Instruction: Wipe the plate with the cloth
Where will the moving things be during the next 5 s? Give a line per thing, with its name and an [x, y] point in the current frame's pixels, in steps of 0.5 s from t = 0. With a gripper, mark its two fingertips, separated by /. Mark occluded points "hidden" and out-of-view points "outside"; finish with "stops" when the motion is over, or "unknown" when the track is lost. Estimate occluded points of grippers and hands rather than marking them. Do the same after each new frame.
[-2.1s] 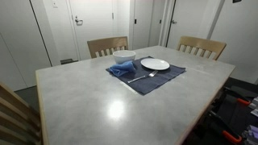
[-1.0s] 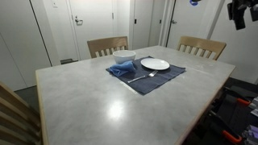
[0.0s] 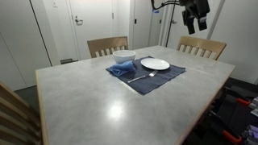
gripper: [192, 34]/[203, 30] [178, 34]/[187, 34] [167, 37]/[173, 39] [166, 38]/[172, 39] [154, 40]/[160, 43] [139, 50]/[147, 54] [135, 56]/[143, 61] [130, 59]/[137, 65] [125, 60]/[131, 66] [124, 65]/[129, 72] [126, 67]/[130, 72]

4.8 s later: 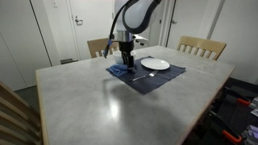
blue cloth: [123, 69] [123, 69] [124, 66] [128, 62] [135, 58] [141, 52] [148, 50] [153, 50] stops
gripper: [125, 66]/[130, 73] [127, 66]/[129, 69] [130, 63]/[130, 64] [132, 57]/[133, 58] [139, 54]/[140, 54] [146, 48]/[146, 49] [152, 45]/[153, 46] [158, 47]/[158, 47] stops

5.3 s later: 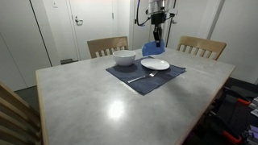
blue cloth: [153, 48] [153, 48] [153, 48] [154, 48] [155, 49] [155, 53] [156, 57] [158, 61] [160, 63] [164, 65] [164, 65]
gripper: [159, 46]/[158, 47] [159, 46]/[158, 47] [159, 46]/[158, 47] [159, 46]/[159, 46] [159, 47]/[159, 48] [159, 52]/[158, 53] [160, 56]/[160, 56] [162, 59]/[162, 59] [164, 62]/[163, 63] [167, 63]/[167, 64] [169, 65]/[169, 66]

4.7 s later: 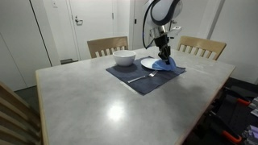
blue cloth: [165, 65] [164, 65] [161, 63] [158, 61] [152, 62] [149, 63] [153, 64] [158, 64] [163, 63] [157, 62] [152, 62]
gripper: [169, 64]/[168, 64] [169, 65]/[168, 66] [167, 62]/[166, 62] [161, 62]/[160, 63] [155, 63]/[154, 63] [152, 64]/[151, 65] [155, 66]/[154, 66] [165, 66]/[164, 66] [169, 64]/[168, 65] [161, 64]/[160, 64] [155, 64]/[154, 64]

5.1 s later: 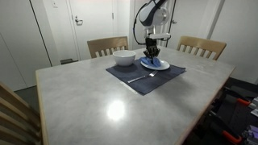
blue cloth: [151, 62] [150, 63] [158, 65] [164, 64] [158, 63] [152, 63] [158, 64] [163, 64] [157, 57] [143, 52] [131, 57]
gripper: [154, 64]/[153, 64] [152, 65]/[152, 65] [162, 67]/[162, 67] [170, 65]/[169, 66] [162, 65]/[161, 65] [153, 65]/[152, 65] [159, 67]/[158, 67] [167, 64]/[166, 64] [162, 54]/[161, 54] [147, 50]/[147, 50] [136, 55]/[136, 55]

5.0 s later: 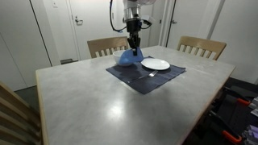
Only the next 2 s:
blue cloth: [131, 57] [126, 64] [125, 71] stops
gripper: [136, 55]/[136, 55] [131, 62]/[131, 62] [130, 69]/[130, 69] [130, 72]/[130, 72] [131, 72]/[131, 73]

